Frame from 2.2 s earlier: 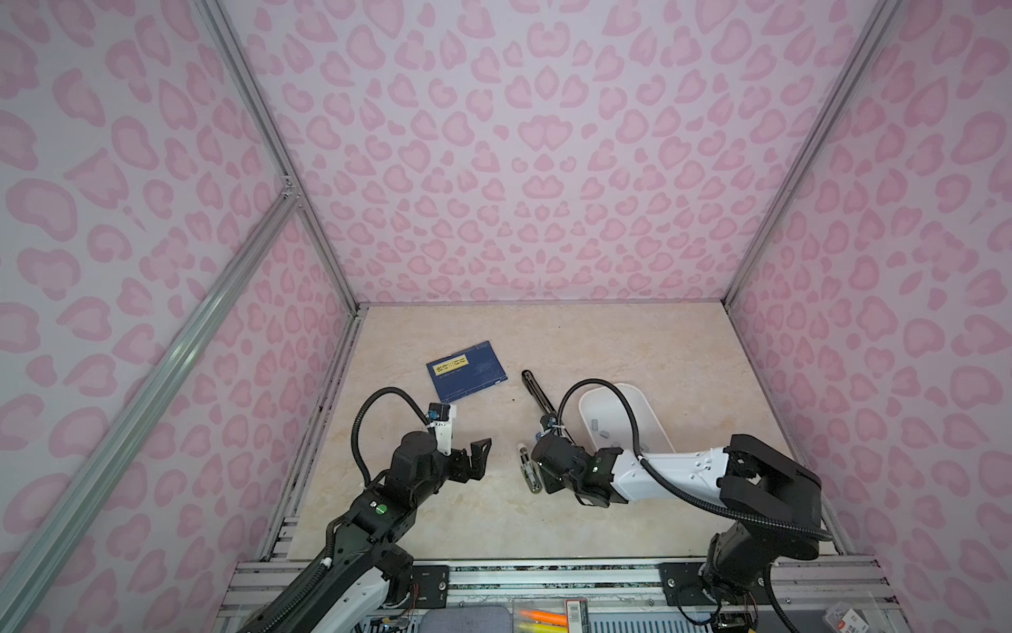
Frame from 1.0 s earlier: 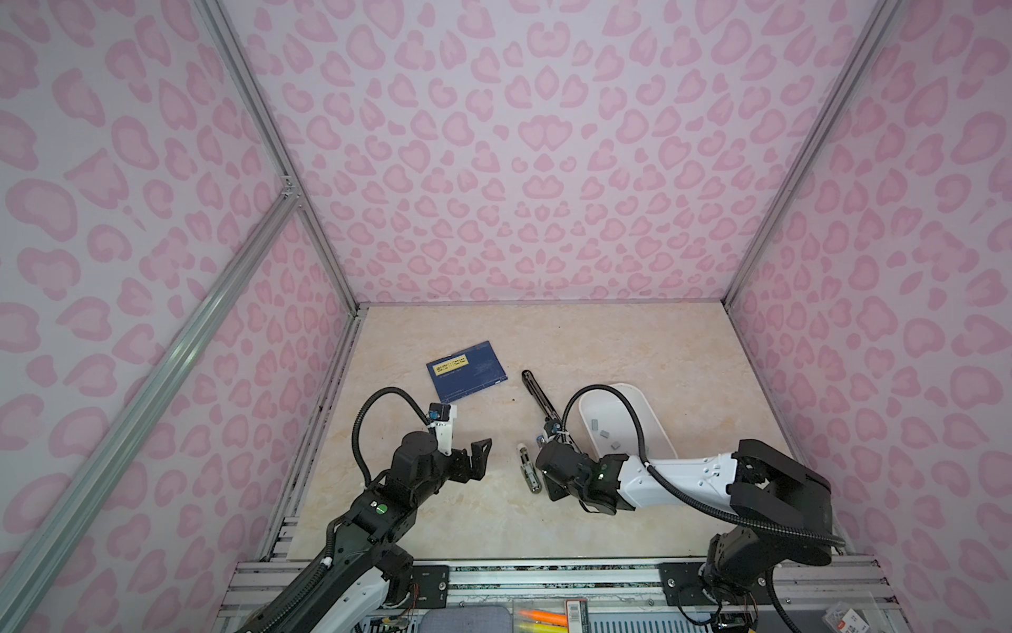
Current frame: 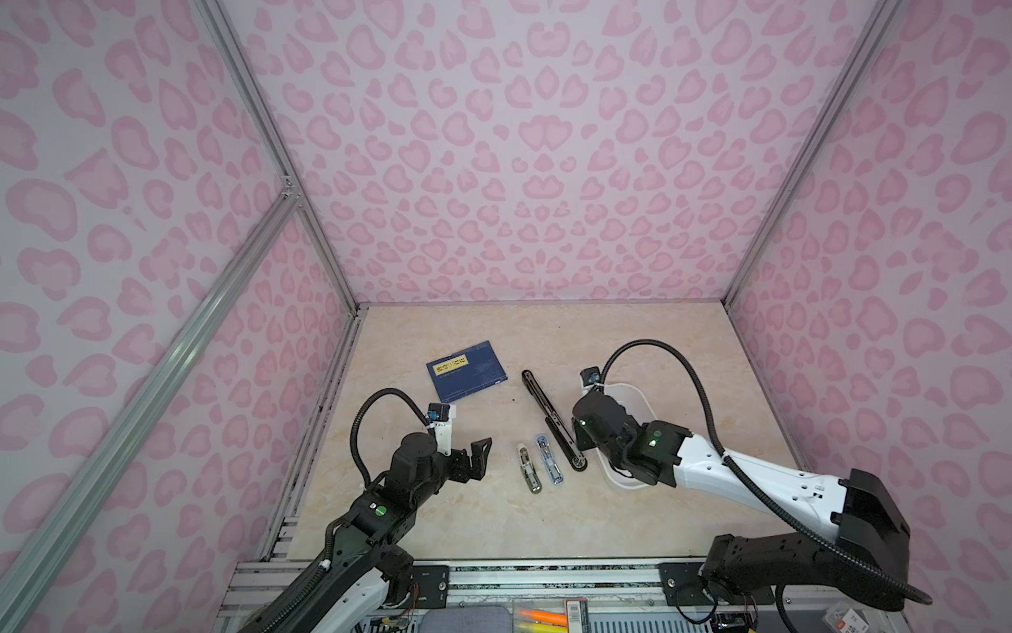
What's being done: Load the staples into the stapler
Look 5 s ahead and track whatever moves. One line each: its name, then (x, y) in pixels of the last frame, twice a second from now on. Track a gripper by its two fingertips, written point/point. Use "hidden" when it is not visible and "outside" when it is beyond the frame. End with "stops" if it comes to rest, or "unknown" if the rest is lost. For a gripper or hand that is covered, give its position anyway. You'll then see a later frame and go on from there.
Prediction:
robot's left gripper: (452, 434)/(490, 440) (445, 431)/(483, 436) (431, 431)/(470, 435) stops
robot's right gripper: (578, 413)/(590, 410) (611, 406)/(623, 405) (601, 416)/(613, 416) (587, 420)/(601, 417) (588, 424)/(601, 421) stops

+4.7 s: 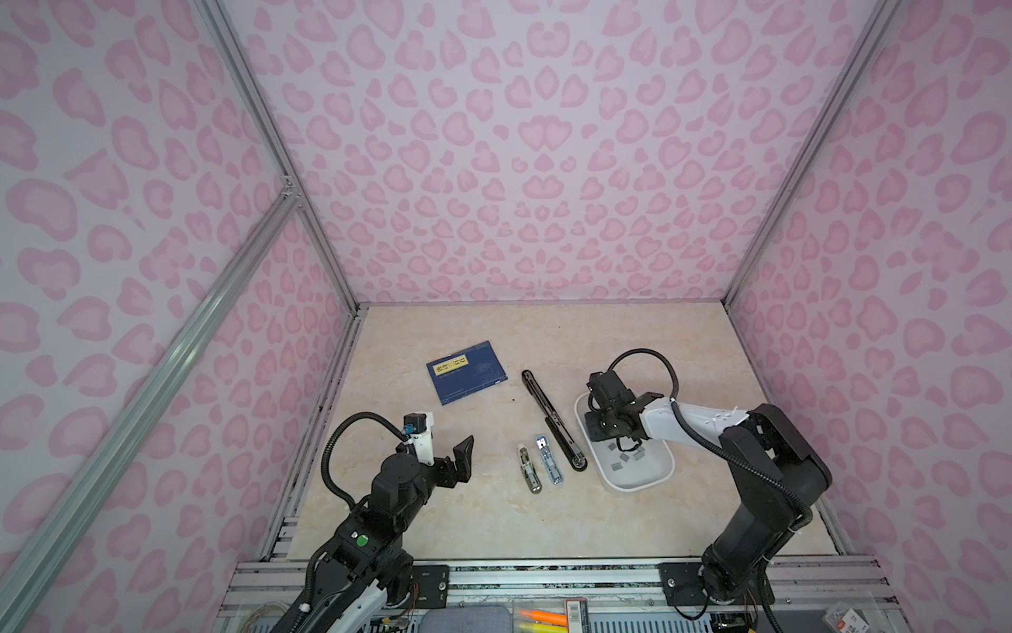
robot's left gripper: (432, 434)/(471, 438) (432, 434)/(471, 437) (436, 436)/(475, 438) (450, 436)/(489, 441) stops
robot's right gripper: (594, 427)/(600, 426) (594, 426)/(598, 426) (596, 421)/(599, 420) (605, 409)/(608, 408) (565, 448)/(569, 447) (529, 472)/(532, 470) stops

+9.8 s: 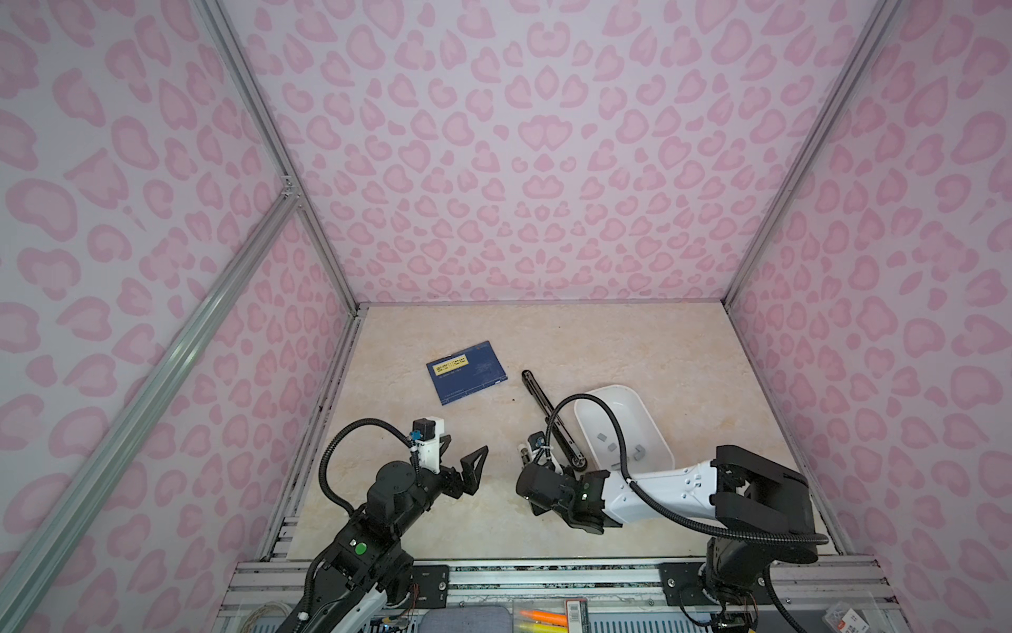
robot's left gripper: (451, 437)/(486, 448) (451, 437)/(486, 448) (453, 438)/(488, 447) (485, 451)/(516, 460) (505, 453)/(529, 463) (519, 453)/(532, 458) (526, 453)/(531, 455) (524, 455)/(529, 457) (524, 455)/(530, 458) (520, 444)/(539, 456) (517, 446)/(536, 458)
robot's right gripper: (534, 479)/(540, 476) (537, 483)/(544, 480) (530, 469)/(538, 467) (531, 474)/(538, 471) (534, 474)/(540, 471) (534, 473)/(540, 470) (535, 475)/(541, 472) (538, 479)/(544, 477) (537, 479)/(544, 476) (546, 478)/(559, 472) (549, 482)/(563, 474)

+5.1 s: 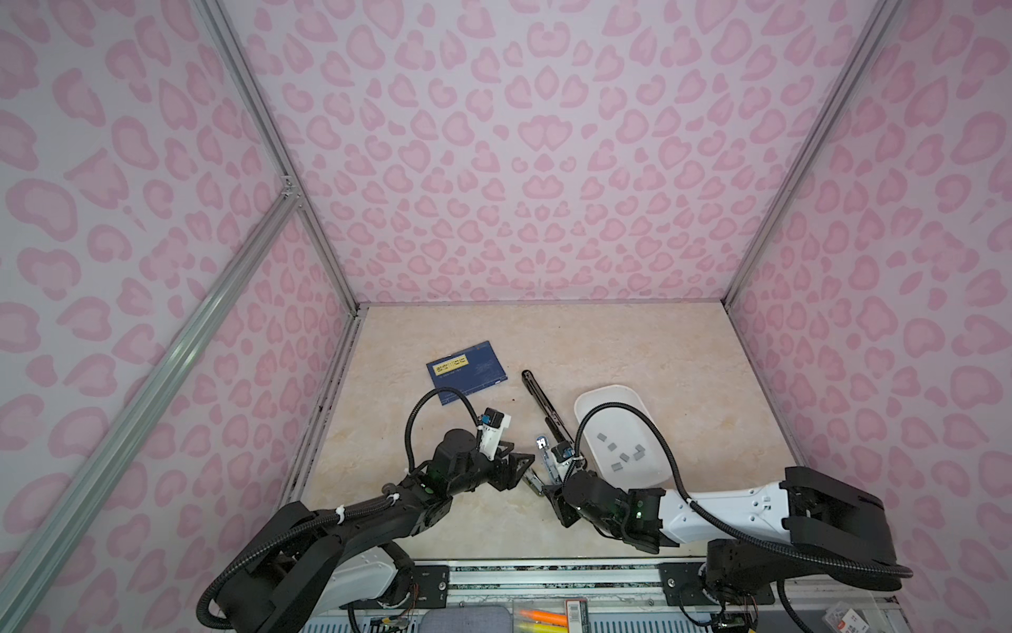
robot's left gripper: (515, 447)/(534, 459) (513, 451)/(532, 463) (514, 453)/(533, 466) (514, 453)/(532, 466) (519, 458)/(536, 470) (528, 469)/(538, 481) stops

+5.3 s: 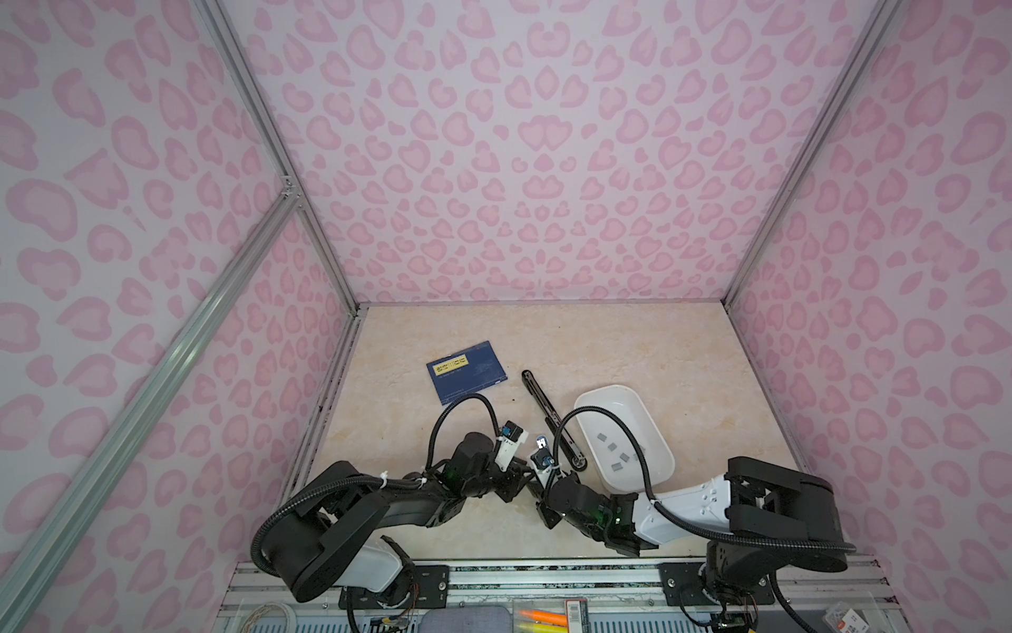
small grey stapler: (530, 479) (530, 479) (530, 480) (531, 481) (531, 482) (512, 472) (500, 461) stops
robot's left gripper: (527, 466)/(536, 474) (525, 463)/(535, 471) (522, 462)/(532, 470) (520, 459)/(531, 467) (480, 436)/(503, 442) (456, 442)/(484, 447) (430, 446)/(468, 442) (424, 443)/(461, 434) (454, 418)/(482, 413) (470, 416)/(492, 413) (477, 432)/(496, 432)
robot's right gripper: (530, 485)/(536, 480) (528, 484)/(532, 481) (526, 483)/(531, 480) (524, 477)/(534, 470) (528, 494)/(547, 478) (512, 477)/(518, 472) (491, 462)/(511, 450) (515, 460)/(533, 449) (499, 476)/(518, 458) (499, 467)/(510, 456) (500, 464)/(508, 456)

